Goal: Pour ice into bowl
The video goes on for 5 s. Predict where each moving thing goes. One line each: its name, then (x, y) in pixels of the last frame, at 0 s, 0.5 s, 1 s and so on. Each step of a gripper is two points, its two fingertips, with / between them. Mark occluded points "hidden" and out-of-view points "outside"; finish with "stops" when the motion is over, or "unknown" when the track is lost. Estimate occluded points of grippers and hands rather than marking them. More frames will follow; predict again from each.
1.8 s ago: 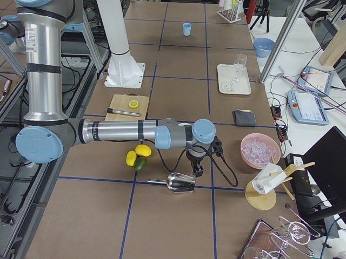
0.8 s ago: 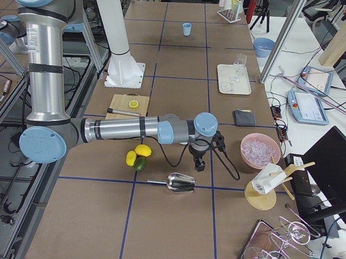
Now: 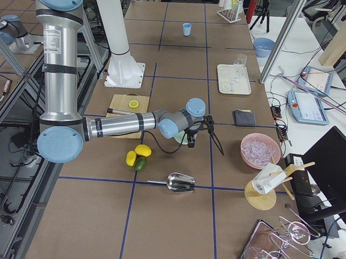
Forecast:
pale green bowl: (183, 137) (185, 136) (186, 132) (188, 119) (188, 104) (187, 86) (185, 68) (184, 60) stops
robot's left gripper: outside outside outside outside outside outside outside outside outside (197, 5)/(194, 8) (192, 10)/(190, 13)
robot's right gripper: (188, 130)/(189, 145) (184, 134)/(185, 148) (183, 142)/(183, 149) (185, 134)/(185, 135) (186, 102)/(185, 103) (181, 73)/(181, 74) (180, 64)/(180, 65) (180, 66)/(179, 67) (185, 55)/(180, 63) (197, 64)/(191, 75) (200, 73)/(194, 85)

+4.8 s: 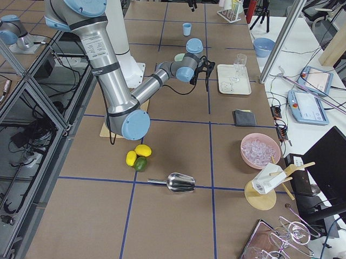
robot's left gripper: (196, 9)/(193, 12) (190, 12)/(188, 15) (187, 18)/(186, 21) (185, 19)/(184, 23) (182, 22)/(181, 27) (181, 25)/(181, 30) (183, 25)/(182, 30) (183, 27)/(183, 33) (183, 28)/(183, 34) (185, 28)/(185, 33) (186, 27)/(187, 33)

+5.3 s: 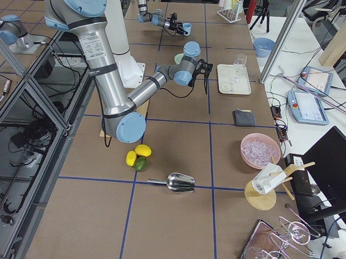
light blue cup: (187, 29) (187, 29) (188, 29) (188, 28) (190, 30) (191, 32) (189, 36) (187, 39) (187, 41) (187, 43) (187, 45)
robot's left gripper: (187, 27)/(187, 33) (187, 29)/(187, 34) (188, 29)/(188, 34) (190, 28)/(190, 32) (196, 31)/(194, 35) (197, 33)/(195, 38) (194, 37)/(191, 43) (192, 41)/(189, 49) (192, 43)/(189, 50) (192, 43)/(188, 49) (191, 46)/(187, 50)

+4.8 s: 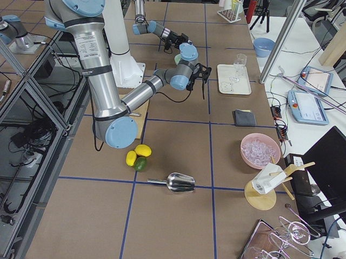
light blue cup: (187, 44) (187, 45) (186, 45) (186, 44) (186, 43) (186, 38) (185, 32) (185, 27) stops
robot's left gripper: (191, 45)/(188, 49) (190, 47)/(187, 50) (191, 44)/(188, 48) (191, 43)/(188, 46) (192, 41)/(188, 46) (191, 34)/(188, 41) (190, 30)/(187, 37) (189, 26)/(187, 32) (188, 23)/(187, 29) stops

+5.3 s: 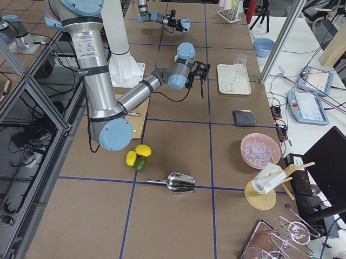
robot's left gripper: (188, 26)/(187, 30) (187, 29)/(187, 33) (187, 30)/(186, 34) (187, 31)/(186, 35) (187, 30)/(185, 36) (187, 29)/(185, 35) (186, 28)/(184, 33) (183, 28)/(180, 33) (178, 25)/(174, 30) (175, 21)/(170, 26) (183, 17)/(177, 22)
robot's right gripper: (196, 74)/(191, 87) (196, 74)/(191, 87) (196, 74)/(191, 87) (196, 74)/(191, 86) (196, 73)/(191, 86) (196, 73)/(191, 86) (196, 72)/(191, 85) (195, 71)/(190, 84) (195, 71)/(190, 84) (193, 69)/(188, 82) (186, 61)/(181, 73)

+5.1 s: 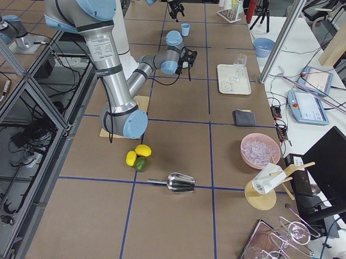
pale green bowl: (183, 60) (183, 60) (184, 61) (184, 61) (184, 61) (186, 61) (187, 60) (189, 60) (188, 85) (188, 110) (188, 124)
robot's left gripper: (183, 17)/(178, 22) (194, 14)/(189, 19) (199, 6)/(195, 12) stops
robot's right gripper: (185, 61)/(181, 73) (183, 58)/(178, 69) (185, 58)/(180, 68) (185, 59)/(181, 68) (183, 62)/(180, 69) (181, 66)/(180, 69) (181, 65)/(181, 66) (184, 66)/(183, 67) (186, 84)/(186, 85) (187, 116)/(187, 116) (184, 138)/(184, 139)

